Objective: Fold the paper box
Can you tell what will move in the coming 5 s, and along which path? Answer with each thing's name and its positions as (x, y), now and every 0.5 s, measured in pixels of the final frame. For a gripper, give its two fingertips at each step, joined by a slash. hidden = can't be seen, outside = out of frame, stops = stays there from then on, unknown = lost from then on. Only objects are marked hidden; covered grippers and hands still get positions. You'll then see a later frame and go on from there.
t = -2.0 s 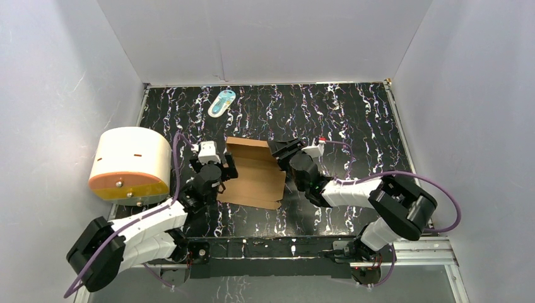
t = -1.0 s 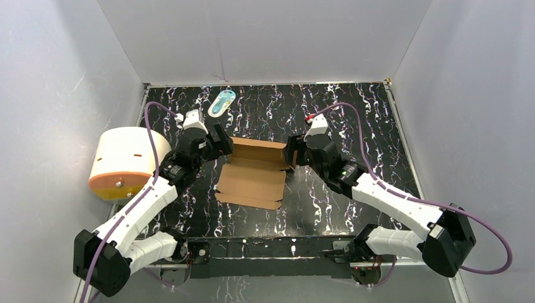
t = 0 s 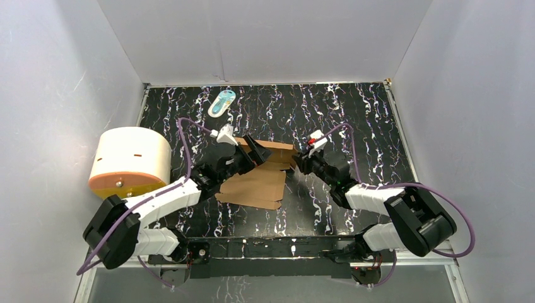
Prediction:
brown cardboard box: (255, 172) (255, 174) (254, 173) (254, 171) (253, 169) (249, 162) stops
robot's left gripper: (256, 160)/(272, 151) (273, 159)/(287, 150) (280, 154)/(287, 148) (282, 153)/(284, 152) (277, 155)/(280, 154) (269, 153)/(274, 153) (257, 163)/(266, 163) (255, 171)/(275, 179) (262, 167)/(281, 178) (260, 164)/(276, 173) (257, 162)/(269, 166)
robot's right gripper: (293, 154)/(297, 152) (292, 155)/(292, 155) (292, 156)/(292, 156) (292, 156)/(292, 156) (292, 157)/(292, 157) (290, 159)/(290, 159) (289, 160)/(289, 160) stops

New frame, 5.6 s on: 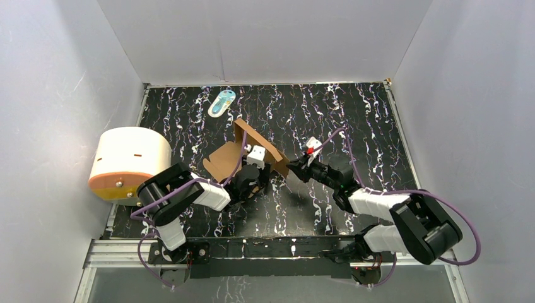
robot's right gripper: (287, 163)/(288, 162) (292, 155)/(295, 152) (292, 149)/(298, 144) (294, 156)/(300, 151) (289, 157)/(299, 149) (284, 162)/(293, 153) (279, 164)/(285, 156) (272, 161)/(275, 155) (273, 167)/(277, 159) (269, 165)/(273, 157) (271, 163)/(277, 155)

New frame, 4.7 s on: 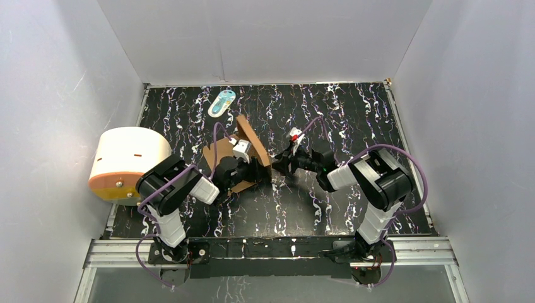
brown cardboard box: (237, 156) (239, 155) (239, 154) (239, 154) (238, 153) (232, 148) (227, 144) (225, 142) (227, 147) (228, 152) (228, 152)
robot's left gripper: (259, 165)/(267, 168) (251, 168)/(263, 171) (250, 163)/(264, 168) (255, 159)/(263, 162) (259, 163)/(263, 164) (250, 159)/(256, 161) (231, 159)/(247, 160) (214, 165)/(235, 162) (230, 176)/(248, 171) (227, 164)/(240, 154) (223, 141)/(227, 125)
robot's right gripper: (269, 164)/(275, 156) (271, 163)/(277, 155) (272, 167)/(278, 159) (270, 170)/(276, 161) (267, 170)/(273, 160) (266, 169)/(271, 159) (265, 170)/(271, 160) (263, 174)/(269, 163) (272, 169)/(280, 159) (277, 168)/(286, 159) (276, 164)/(286, 155)

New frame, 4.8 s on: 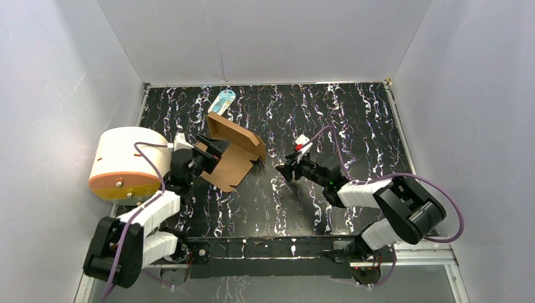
brown cardboard box: (228, 152) (228, 152) (228, 152) (228, 153) (234, 157) (236, 161) (237, 163) (239, 166) stops
robot's left gripper: (220, 155)/(229, 140) (225, 134)/(227, 120) (230, 125)/(230, 122) (230, 125)/(230, 124) (238, 129)/(238, 128) (240, 134)/(240, 133) (241, 137)/(241, 135) (241, 139)/(241, 137) (241, 143)/(241, 141) (239, 154)/(243, 145) (247, 170)/(262, 171)
robot's right gripper: (276, 166)/(285, 156) (276, 163)/(285, 154) (277, 159)/(286, 149) (266, 153)/(271, 144) (261, 156)/(265, 148) (273, 152)/(282, 144) (271, 172)/(282, 162) (271, 168)/(280, 162) (268, 160)/(271, 158) (273, 156)/(273, 156) (268, 157)/(268, 157)

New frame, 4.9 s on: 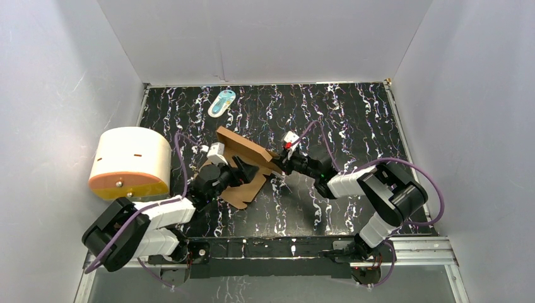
brown cardboard box: (242, 168) (238, 168) (237, 168) (236, 166) (238, 161) (239, 157) (238, 155) (238, 155) (239, 155) (240, 156) (244, 162)
robot's left gripper: (243, 169)/(257, 166) (253, 168)/(271, 176) (253, 167)/(262, 170) (255, 168)/(261, 169) (258, 167)/(265, 167) (252, 159)/(264, 158) (253, 143)/(266, 140) (256, 149)/(264, 147) (236, 151)/(251, 146) (220, 158)/(236, 153) (229, 170)/(242, 165)
robot's right gripper: (270, 157)/(270, 157) (267, 158)/(267, 158) (267, 159)/(267, 159) (269, 156)/(269, 156) (275, 149)/(275, 149) (274, 147)/(274, 147) (272, 148)/(272, 148) (272, 148)/(272, 148) (272, 147)/(272, 147) (271, 147)/(271, 147) (275, 145)/(275, 145)

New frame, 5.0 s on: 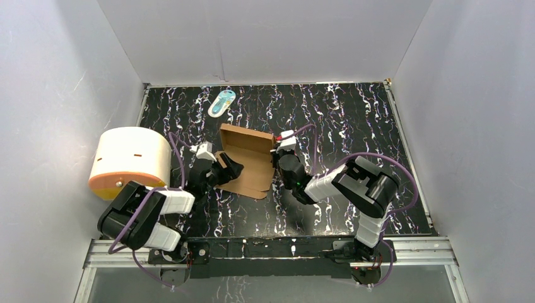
brown cardboard box: (244, 162) (249, 169) (253, 175) (256, 182) (255, 189) (255, 190) (254, 190) (254, 191) (250, 194) stops
robot's left gripper: (230, 171)/(243, 166) (247, 184)/(259, 181) (245, 170)/(261, 169) (236, 140)/(258, 141) (245, 146)/(265, 149) (250, 152)/(265, 154) (250, 153)/(263, 154) (251, 154)/(263, 155) (251, 155)/(262, 157) (242, 149)/(260, 150) (233, 155)/(245, 153)
robot's right gripper: (275, 145)/(275, 145) (279, 145)/(279, 145) (279, 147)/(279, 147) (274, 150)/(274, 150) (268, 154)/(268, 154) (268, 156)/(268, 155) (269, 161)/(273, 157) (268, 163)/(271, 159) (262, 167)/(264, 161) stops

